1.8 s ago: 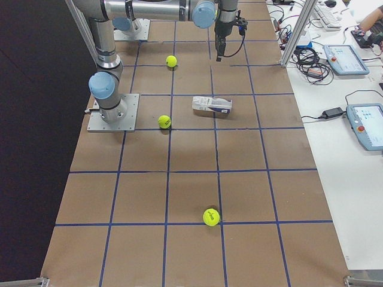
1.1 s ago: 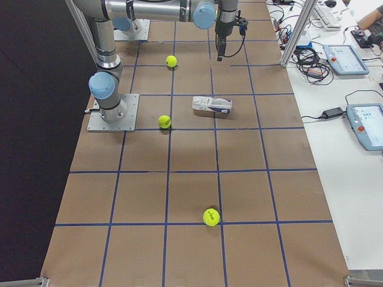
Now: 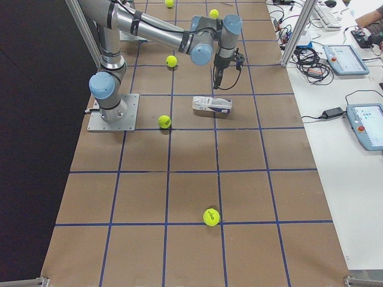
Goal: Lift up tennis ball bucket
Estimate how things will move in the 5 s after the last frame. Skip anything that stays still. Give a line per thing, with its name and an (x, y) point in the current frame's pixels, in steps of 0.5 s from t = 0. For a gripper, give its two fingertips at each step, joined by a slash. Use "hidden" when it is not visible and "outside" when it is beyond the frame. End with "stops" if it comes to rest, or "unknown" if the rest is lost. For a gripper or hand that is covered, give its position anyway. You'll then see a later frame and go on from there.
clear tennis ball can: (212, 105) (212, 105) (213, 104) (214, 103) (216, 101) (223, 83) (230, 69) (235, 62) (238, 59) (237, 61) (236, 62)
robot's right gripper: (217, 76)/(216, 88) (214, 91)/(212, 102) (214, 95)/(212, 107) (213, 99)/(212, 107) (217, 98)/(216, 104) (225, 83)/(227, 90) (226, 61)/(232, 66) (232, 56)/(241, 57) (232, 56)/(241, 55) (230, 59)/(240, 58) (228, 57)/(242, 56)

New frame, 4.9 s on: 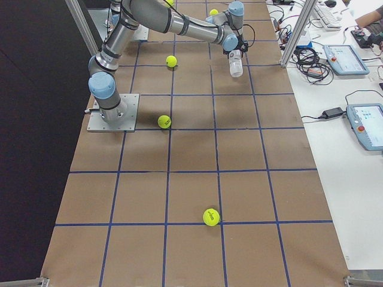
clear tennis ball can: (236, 62) (236, 62) (235, 63) (235, 63) (235, 63) (235, 63) (235, 62) (236, 54) (237, 46) (237, 37) (236, 34)
robot's left gripper: outside outside outside (223, 19)/(225, 23) (229, 35)/(233, 36) (231, 46)/(234, 44) (230, 51)/(234, 48) (232, 49)/(232, 48) (236, 32)/(236, 32) (237, 18)/(237, 18) (234, 26)/(233, 27)
robot's right gripper: (228, 58)/(241, 56) (229, 54)/(243, 54) (233, 49)/(246, 54) (233, 46)/(242, 55) (221, 49)/(226, 60) (216, 51)/(219, 62) (217, 52)/(220, 63) (217, 52)/(220, 63) (209, 53)/(212, 65) (217, 53)/(220, 64) (221, 51)/(224, 62)

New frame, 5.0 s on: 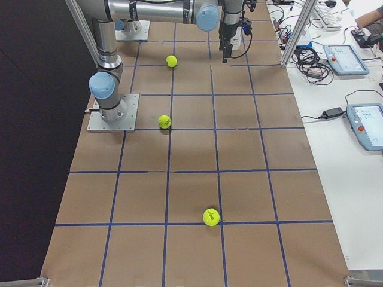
robot's left gripper: (234, 26)/(233, 27) (236, 30)/(235, 35) (238, 14)/(236, 23) outside/(228, 3) outside outside stops
robot's right gripper: (221, 51)/(224, 62) (225, 50)/(228, 61) (225, 50)/(228, 61) (224, 49)/(228, 61) (224, 47)/(227, 59) (224, 44)/(225, 56) stops

